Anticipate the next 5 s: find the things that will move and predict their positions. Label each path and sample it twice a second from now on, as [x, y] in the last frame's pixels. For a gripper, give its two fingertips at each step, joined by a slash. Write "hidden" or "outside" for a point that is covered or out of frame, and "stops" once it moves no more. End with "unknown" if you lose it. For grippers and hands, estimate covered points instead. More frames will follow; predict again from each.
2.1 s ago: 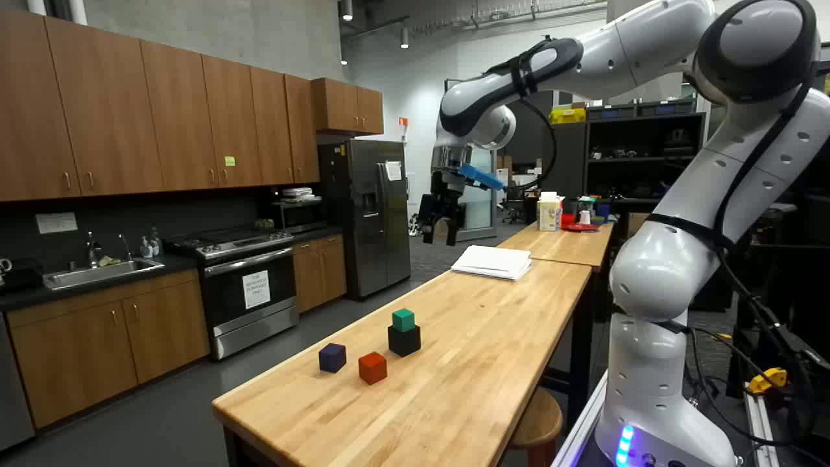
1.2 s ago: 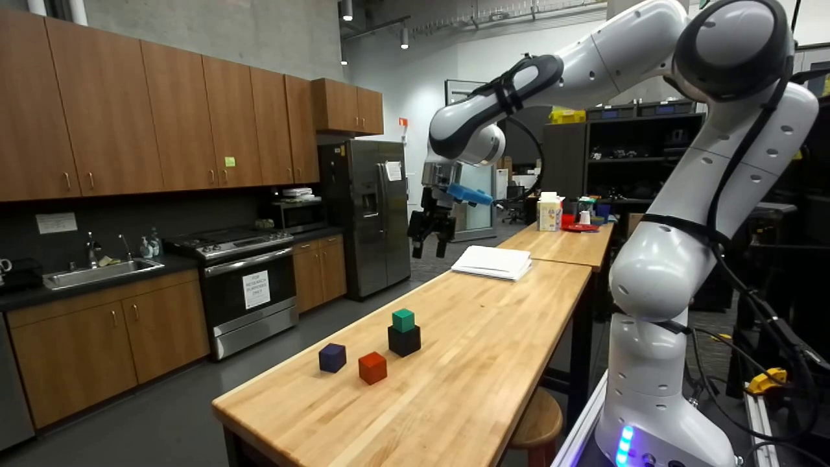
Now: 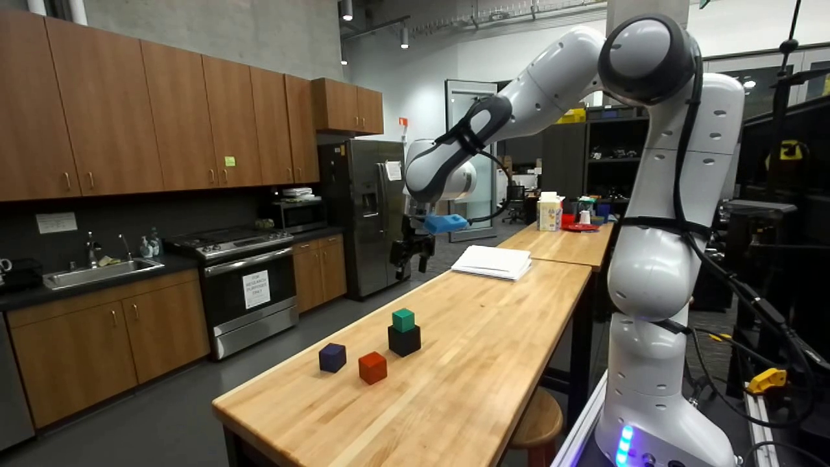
green cube: [403, 320] [403, 320] [403, 320] [403, 320] [403, 320] [406, 318] [412, 312] [423, 303] [427, 308] [424, 315] [423, 320]
gripper: [421, 273]/[400, 280] [417, 285]/[394, 292] [418, 298]/[395, 307] [420, 308]/[397, 318] [418, 312]/[397, 321] [414, 320]/[402, 325] [419, 311]/[407, 315] [432, 304]/[420, 307] [434, 308]/[423, 312] [431, 315]/[420, 320] [431, 320]/[420, 324]

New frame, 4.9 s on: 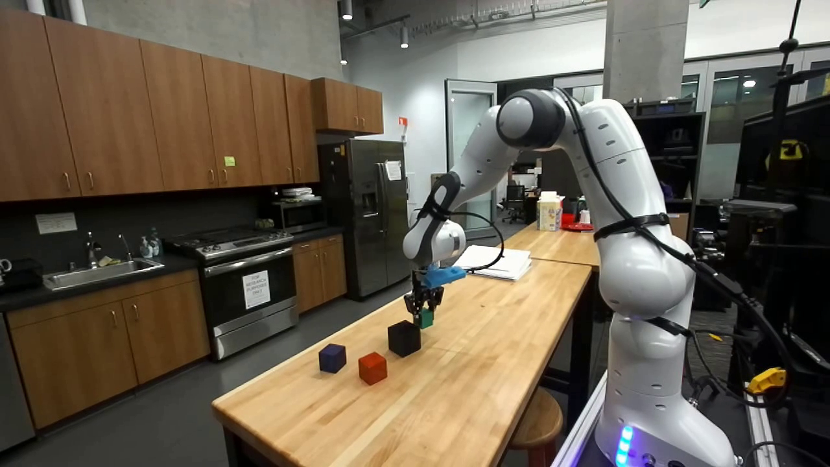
gripper: [431, 319]/[420, 324] [430, 320]/[418, 324] [426, 304]/[406, 312] [418, 285]/[396, 292] [417, 253]/[392, 253] [412, 251]/[387, 251] [404, 263]/[378, 265] [386, 274]/[358, 277] [385, 274]/[357, 278] [379, 278]/[349, 281] [362, 293]/[334, 301]

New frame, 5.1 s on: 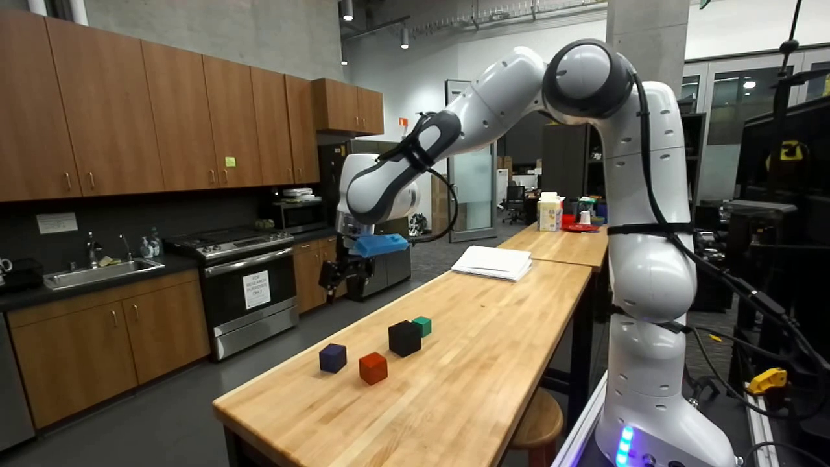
dark purple cube: [332, 358] [332, 358] [332, 358] [332, 358] [332, 359] [333, 355] [336, 335] [354, 319] [380, 317] [395, 314] [401, 313]
gripper: [359, 294]/[332, 303] [348, 307]/[325, 319] [345, 323]/[325, 337] [342, 338]/[324, 354] [342, 345]/[325, 363] [339, 354]/[330, 365] [339, 334]/[328, 343] [362, 315]/[350, 322] [388, 316]/[375, 322] [406, 315]/[392, 321] [410, 310]/[396, 314]

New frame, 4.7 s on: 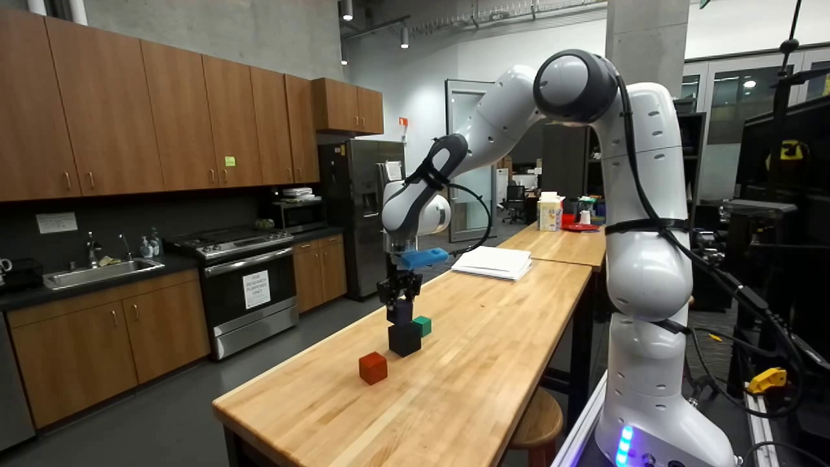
gripper: [408, 312]/[394, 318] [411, 309]/[397, 314] [416, 311]/[403, 316] [416, 317]/[402, 323] [413, 320]/[400, 326] [411, 316]/[394, 324] [406, 304]/[382, 314] [396, 306]/[371, 318] [386, 329]/[358, 342] [389, 348]/[361, 362] [388, 353]/[361, 368]

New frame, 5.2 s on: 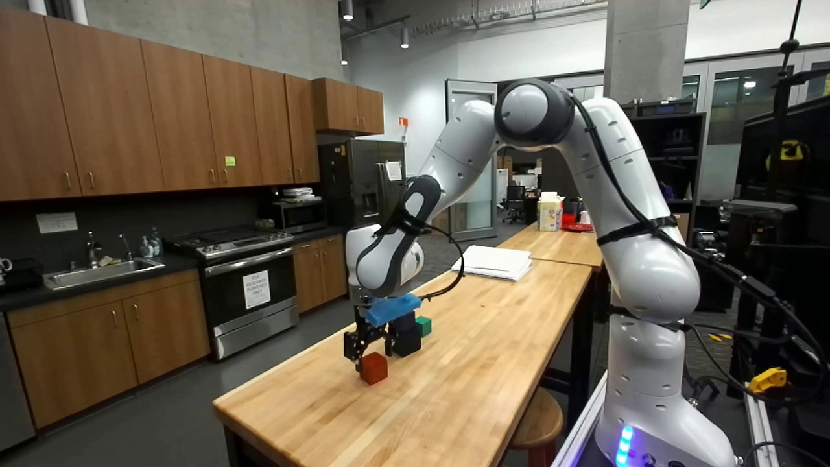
red cube: [372, 367] [373, 360] [371, 338] [368, 317] [376, 305] [387, 300] [397, 298] [402, 298] stops
gripper: [388, 355]/[361, 370] [380, 361]/[364, 370] [374, 341]/[359, 349] [377, 313]/[361, 320] [384, 302]/[370, 308] [394, 295]/[381, 300] [403, 295]/[390, 300] [409, 295]/[396, 301] stops

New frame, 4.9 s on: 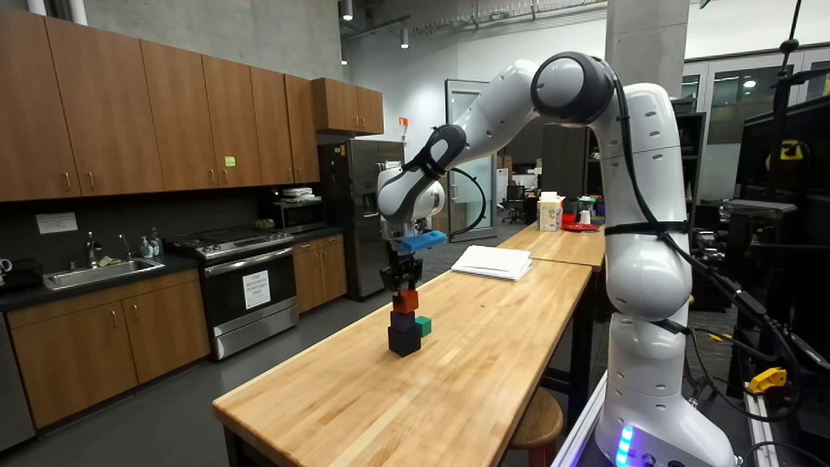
gripper: [412, 297]/[400, 303] [410, 299]/[398, 305] [410, 300]/[396, 306] [410, 290]/[388, 298] [413, 281]/[387, 286] [425, 282]/[396, 283] [431, 288]/[401, 286] [428, 289]/[401, 285] [431, 287]/[403, 282] stops

